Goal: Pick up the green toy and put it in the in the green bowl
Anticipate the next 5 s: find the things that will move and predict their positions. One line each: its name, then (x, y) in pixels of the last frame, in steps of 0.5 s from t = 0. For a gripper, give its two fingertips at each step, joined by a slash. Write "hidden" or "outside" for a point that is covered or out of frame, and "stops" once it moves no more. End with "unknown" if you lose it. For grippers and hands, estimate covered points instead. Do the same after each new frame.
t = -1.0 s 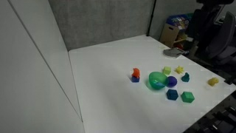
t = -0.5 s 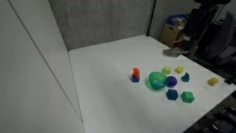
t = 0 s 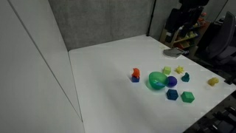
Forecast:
gripper: (183, 37)/(169, 42) (180, 36)/(165, 39) (186, 43)/(171, 44) (194, 51)/(179, 51) (197, 54)/(183, 53) (198, 53)/(184, 53) (202, 56)/(189, 55) (198, 63)/(186, 61) (198, 71)/(186, 69) (197, 76)/(185, 75) (191, 77)/(183, 76)

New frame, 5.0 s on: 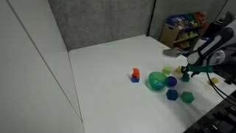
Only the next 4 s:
dark green toy: (185, 77) (184, 75) (178, 68) (169, 69) (161, 74) (157, 79) stops
gripper: (191, 77)/(183, 76) (187, 74)/(184, 74) (180, 65)/(179, 65) (170, 67)/(169, 67) (167, 69)/(162, 68) (173, 60)/(161, 59) (187, 49)/(174, 49) (211, 38)/(196, 39) (235, 31)/(223, 33)

